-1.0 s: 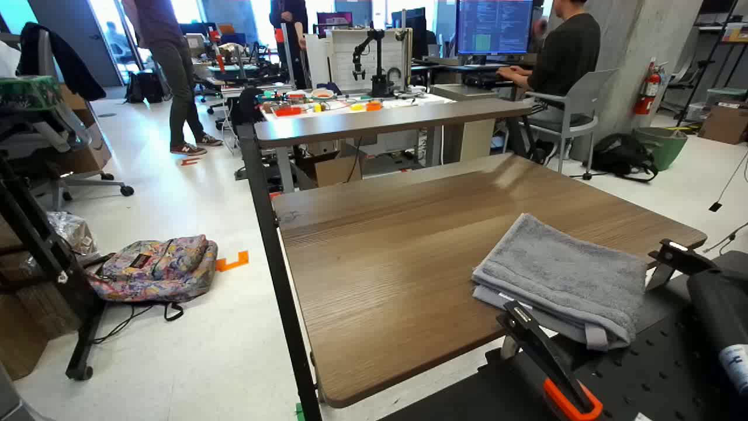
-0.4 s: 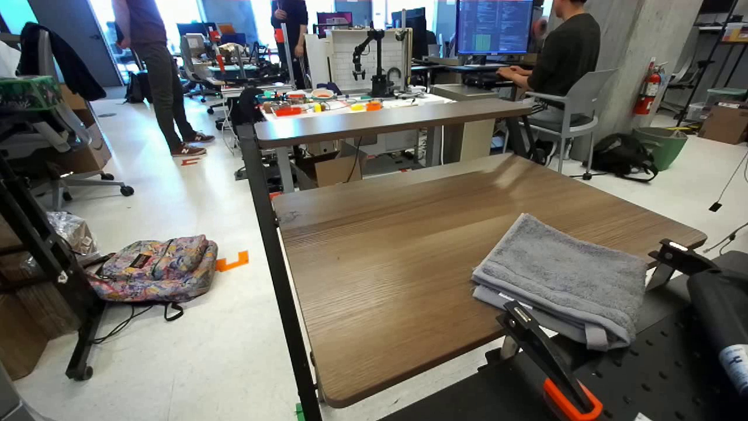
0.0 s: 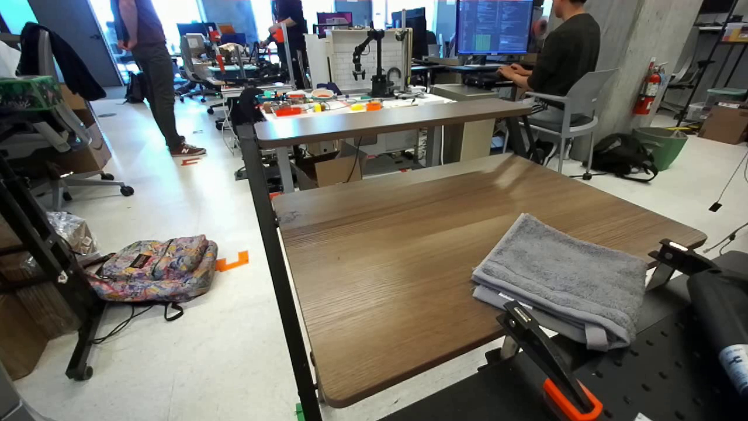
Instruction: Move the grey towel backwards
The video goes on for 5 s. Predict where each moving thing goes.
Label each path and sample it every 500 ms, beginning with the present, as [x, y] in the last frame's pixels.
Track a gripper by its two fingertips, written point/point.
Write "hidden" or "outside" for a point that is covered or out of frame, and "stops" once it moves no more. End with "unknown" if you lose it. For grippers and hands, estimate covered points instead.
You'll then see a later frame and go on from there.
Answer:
grey folded towel: [561, 280] [561, 280] [561, 280] [561, 280] [561, 280] [545, 269] [522, 246] [490, 215] [469, 198] [463, 193] [459, 191]
gripper: outside [737, 59]/[651, 42] [662, 160]/[584, 159] [621, 228]/[550, 233] [592, 262]/[530, 271] [563, 265]/[506, 274] [536, 243]/[485, 251] [500, 220]/[455, 225] [479, 206]/[437, 208] [471, 180]/[428, 181] [475, 132]/[429, 131]

